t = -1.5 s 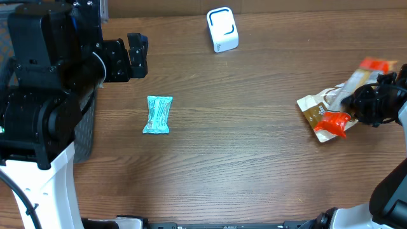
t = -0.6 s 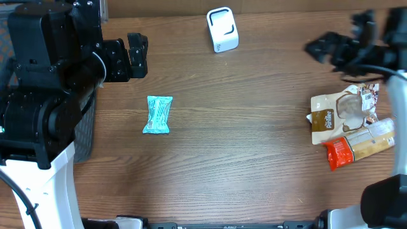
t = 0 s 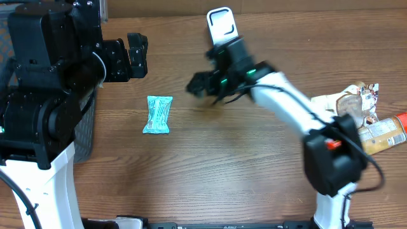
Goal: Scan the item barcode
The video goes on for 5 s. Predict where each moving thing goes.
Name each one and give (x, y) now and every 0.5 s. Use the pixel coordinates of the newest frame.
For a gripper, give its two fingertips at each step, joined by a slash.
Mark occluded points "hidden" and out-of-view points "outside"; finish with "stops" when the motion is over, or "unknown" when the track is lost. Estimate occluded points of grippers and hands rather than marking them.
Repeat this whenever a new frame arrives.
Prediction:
teal snack packet: (158, 114) (158, 115) (158, 115) (165, 117) (196, 115) (214, 115) stops
robot's right gripper: (187, 90)/(207, 88) (157, 118)/(176, 114) (162, 125)/(173, 123) (169, 128)/(169, 128) (215, 124)/(215, 124) (198, 146)/(211, 144) (199, 119)/(203, 117) (209, 108)/(209, 108) (211, 112)/(211, 112) (203, 120)/(214, 112) (190, 128)/(208, 110)

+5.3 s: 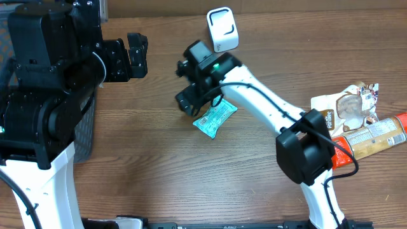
teal snack packet: (215, 117) (215, 117) (210, 118) (206, 118) (213, 111) (216, 109) (208, 111) (195, 112) (204, 94) (224, 59) (234, 33)
robot's right gripper: (183, 109)/(204, 92) (220, 104)/(237, 94) (213, 106)/(221, 103) (214, 109)/(215, 109) (224, 103)/(224, 103) (218, 99)/(241, 106) (217, 108)/(235, 107) (204, 113)/(206, 113) (215, 106)/(215, 106) (239, 66)/(239, 66) (246, 34)/(246, 34)

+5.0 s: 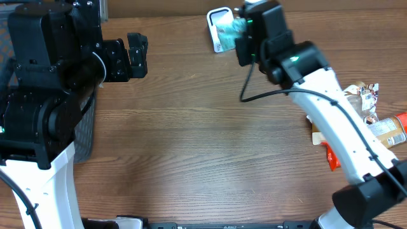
teal snack packet: (234, 33) hidden (226, 6) (226, 9) (226, 12) (231, 15) (243, 22) (313, 67) (337, 107) (331, 134) (331, 134)
robot's right gripper: (246, 34)/(246, 34) outside (232, 5)/(232, 5) (233, 8)/(233, 8) (234, 9)/(234, 9) (232, 8)/(232, 8) (252, 19)/(252, 19) (331, 75)/(331, 75) (342, 99)/(363, 103) (337, 82)/(364, 91) (343, 66)/(380, 66)

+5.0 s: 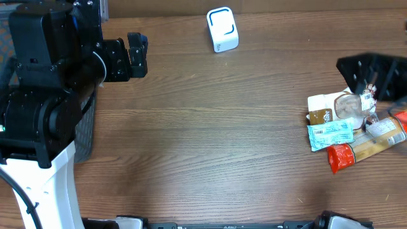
robot's left gripper: (96, 42)/(144, 42) (96, 42)/(144, 42) (96, 42)/(144, 41) (96, 42)/(144, 42) (96, 42)/(144, 42) (96, 42)/(144, 42) (96, 42)/(144, 42) (96, 43)/(144, 42) (111, 49)/(156, 59) (124, 91)/(164, 104) (129, 122)/(165, 131)
robot's right gripper: (343, 66)/(380, 66) (362, 93)/outside (337, 96)/(384, 92) (305, 99)/(346, 89) (292, 127)/(328, 118) (284, 137)/(317, 125) stops

